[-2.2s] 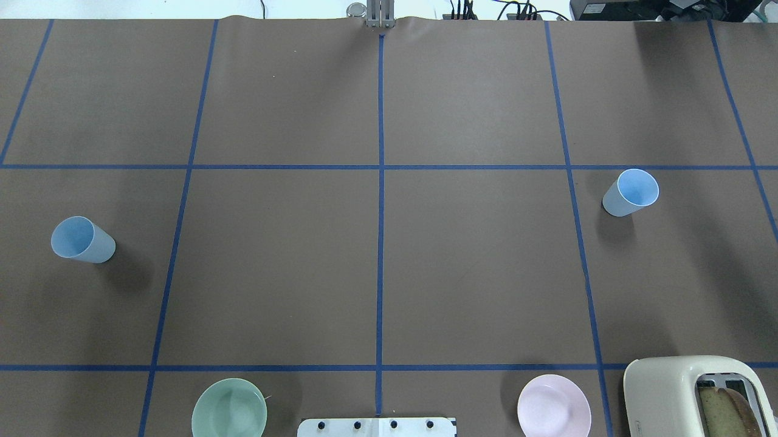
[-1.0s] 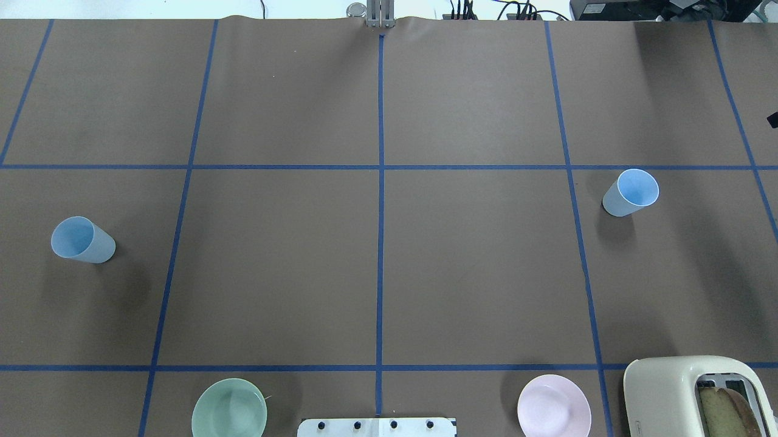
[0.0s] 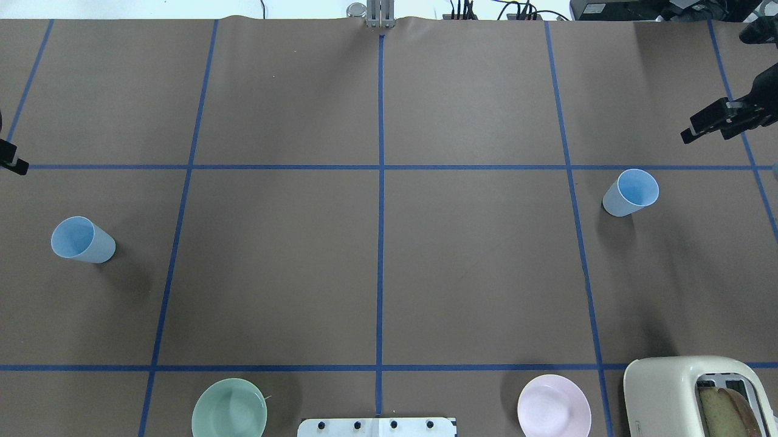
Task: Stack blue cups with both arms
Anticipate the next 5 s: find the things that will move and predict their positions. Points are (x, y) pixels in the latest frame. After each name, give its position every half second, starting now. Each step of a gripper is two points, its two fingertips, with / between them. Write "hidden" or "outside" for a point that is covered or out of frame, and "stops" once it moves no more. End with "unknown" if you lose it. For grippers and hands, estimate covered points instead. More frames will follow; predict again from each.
light blue cup: (83, 240) (83, 240) (83, 240) (83, 240) (83, 240) (83, 240) (85, 240) (88, 239) (144, 217) (205, 192) (263, 173)
robot's left gripper: outside/(23, 170) outside/(35, 221) (10, 242)/(54, 242) (29, 240)/(65, 239) (42, 232)/(74, 232) (47, 235)/(73, 234) (58, 240)/(71, 240) (66, 239)/(68, 239) (82, 229)/(83, 229) (161, 173)/(163, 173) (248, 178)/(249, 177)
robot's right gripper: (686, 139)/(721, 135) (669, 152)/(704, 147) (656, 163)/(688, 156) (654, 165)/(686, 158) (654, 166)/(685, 158) (653, 166)/(685, 159) (653, 166)/(685, 159) (653, 166)/(685, 159) (653, 169)/(684, 161) (652, 179)/(681, 168) (645, 187)/(672, 175)

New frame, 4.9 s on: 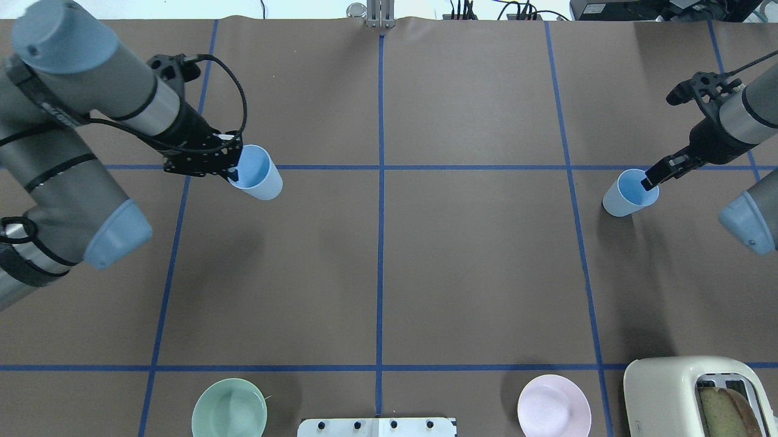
light blue cup: (255, 172) (298, 178) (327, 187) (348, 192) (356, 197) (368, 205) (371, 216) stops
light blue cup: (631, 193) (631, 193) (631, 193) (631, 193) (626, 187) (615, 168) (588, 135) (551, 119) (502, 117) (431, 143) (378, 174)
robot's left gripper: (233, 175)/(234, 175) (278, 182)/(280, 182) (308, 191)/(309, 190) (328, 195)/(329, 194) (331, 198)/(333, 197) (348, 208)/(349, 208) (352, 219)/(353, 219) (355, 222)/(357, 221) (332, 207)/(367, 201) (253, 180)/(302, 177) (188, 162)/(237, 165)
robot's right gripper: (645, 185)/(672, 174) (646, 190)/(670, 179) (644, 193)/(663, 185) (644, 189)/(652, 186) (647, 186)/(648, 185) (633, 160)/(634, 160) (605, 125)/(606, 125) (579, 112)/(580, 111) (523, 114)/(524, 114) (446, 143)/(447, 142) (397, 174)/(399, 174)

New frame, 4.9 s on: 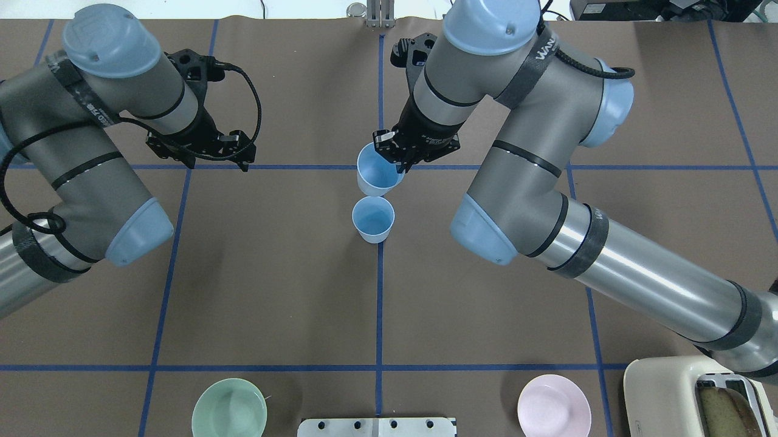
light blue cup: (379, 169) (375, 195) (373, 211) stops
robot's left gripper: (195, 163)/(244, 166) (179, 162)/(227, 166) (176, 164)/(224, 168) (175, 165)/(223, 169) (174, 165)/(223, 169) (174, 164)/(222, 168) (161, 151)/(210, 155) (103, 124)/(152, 134) outside/(39, 111) outside outside
robot's right gripper: (401, 168)/(403, 168) (396, 192)/(397, 192) (394, 207)/(395, 207) (394, 208)/(395, 207) (395, 208)/(396, 208) (383, 209)/(409, 206) (400, 179)/(448, 173) (459, 122)/(505, 115) (516, 86)/(561, 78) (621, 69)/(667, 68) (753, 90)/outside

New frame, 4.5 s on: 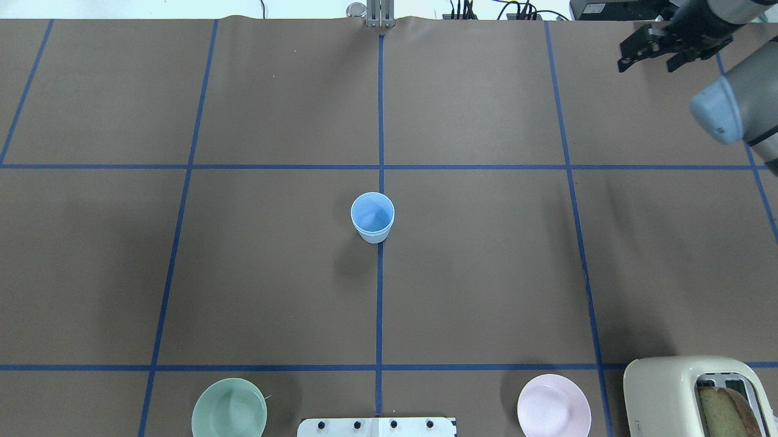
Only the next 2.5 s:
robot's right gripper: (621, 69)/(667, 68) (753, 90)/outside outside outside outside outside

